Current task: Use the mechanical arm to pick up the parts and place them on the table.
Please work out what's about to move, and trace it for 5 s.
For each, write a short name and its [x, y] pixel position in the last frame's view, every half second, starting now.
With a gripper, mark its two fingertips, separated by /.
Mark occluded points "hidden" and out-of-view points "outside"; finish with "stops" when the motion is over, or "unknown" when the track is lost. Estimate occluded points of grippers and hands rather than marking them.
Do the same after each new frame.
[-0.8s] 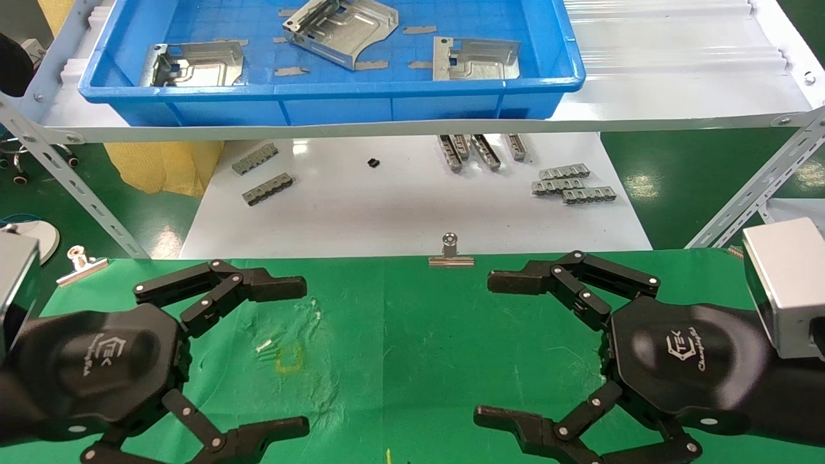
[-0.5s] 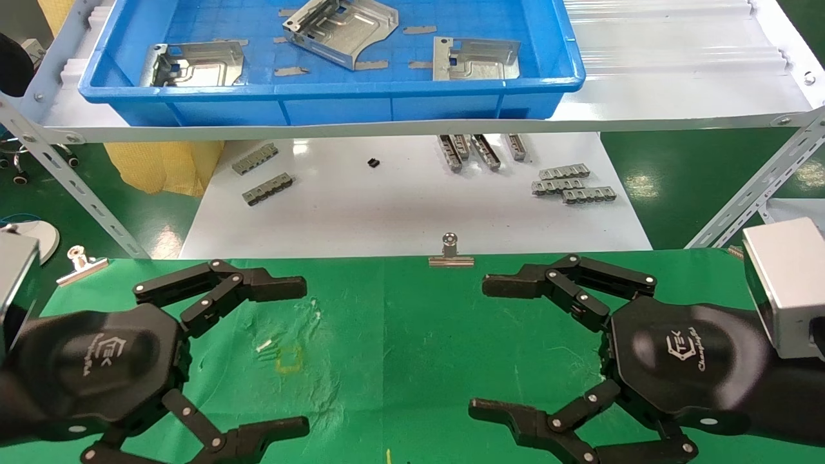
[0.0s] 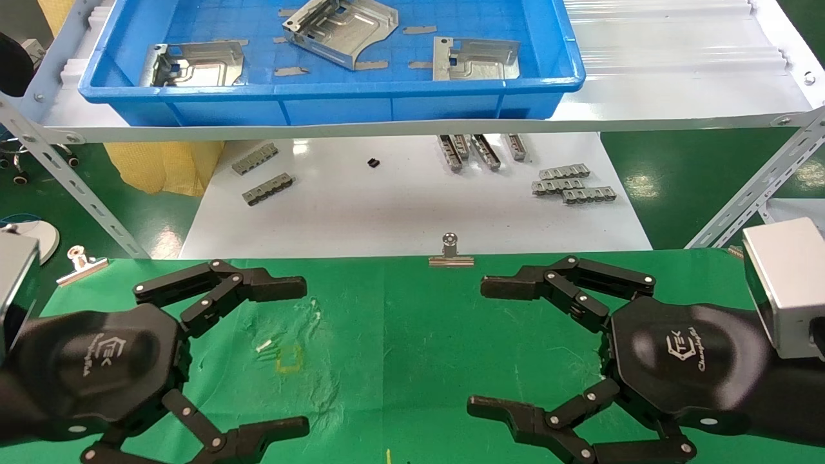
stamped metal plate with curved cutout: [342, 30] [342, 30] [342, 30] [342, 30] [342, 30] [342, 30] [342, 30] [342, 30] [326, 67] [301, 129] [276, 191]
robot's left gripper: [305, 408]/[302, 293] [305, 408]/[302, 293] [305, 408]/[302, 293] [312, 314]/[297, 218] [343, 28]/outside outside [333, 8]/outside [326, 9]/outside outside outside [269, 81]/[264, 70]
robot's right gripper: [476, 406]/[480, 292] [471, 397]/[476, 298] [462, 369]/[465, 319] [460, 349]/[461, 336] [460, 346]/[461, 339] [460, 347]/[461, 338] [461, 363]/[464, 323] [470, 394]/[474, 300] [482, 416]/[486, 286] stops

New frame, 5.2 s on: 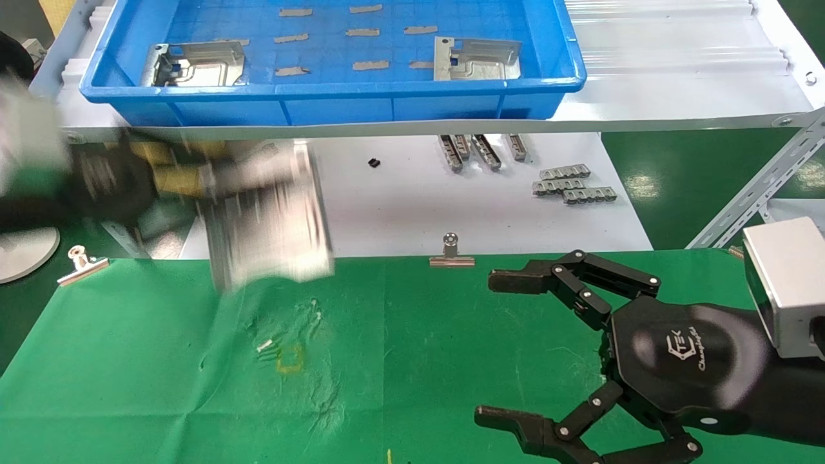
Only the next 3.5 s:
stamped metal plate with curved cutout: [266, 215] [278, 305] [286, 343] [290, 346] [294, 349] stops
robot's left gripper: [275, 190]/[272, 180] [284, 308]/[284, 299] [289, 319]/[289, 308] [287, 324]/[286, 300] [284, 324]/[276, 277] [288, 319]/[276, 261] [294, 308]/[279, 245] [298, 318]/[284, 244]

